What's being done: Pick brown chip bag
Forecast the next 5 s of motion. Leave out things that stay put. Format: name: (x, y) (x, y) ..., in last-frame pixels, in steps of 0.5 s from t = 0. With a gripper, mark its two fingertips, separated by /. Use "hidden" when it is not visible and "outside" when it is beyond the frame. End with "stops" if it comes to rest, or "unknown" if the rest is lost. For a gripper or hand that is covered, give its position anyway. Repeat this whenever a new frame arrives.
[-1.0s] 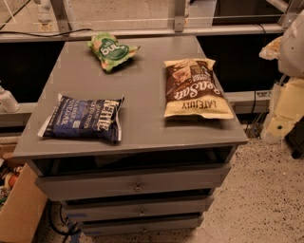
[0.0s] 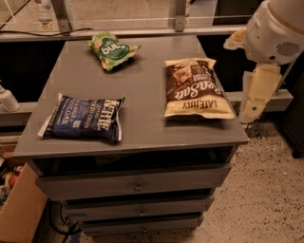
robot gripper: (225, 46)/(245, 121) (195, 41)/(232, 106) (176, 40)/(230, 97) (171, 44)/(233, 93) (166, 49)/(237, 89) (174, 47)/(244, 79) (182, 46)/(252, 68) (184, 60)/(251, 82) (186, 61)/(250, 84) (176, 61)/(237, 86) (164, 70)/(224, 92)

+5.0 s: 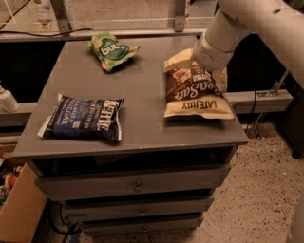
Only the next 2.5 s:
brown chip bag: (195, 89) (193, 89) (193, 87) (190, 85) (190, 84) (203, 67)
robot gripper: (164, 70)/(224, 92) (167, 84)/(218, 97) (174, 91)/(215, 98) (175, 89)/(209, 94) (175, 88)/(207, 93) (194, 61)/(222, 70)

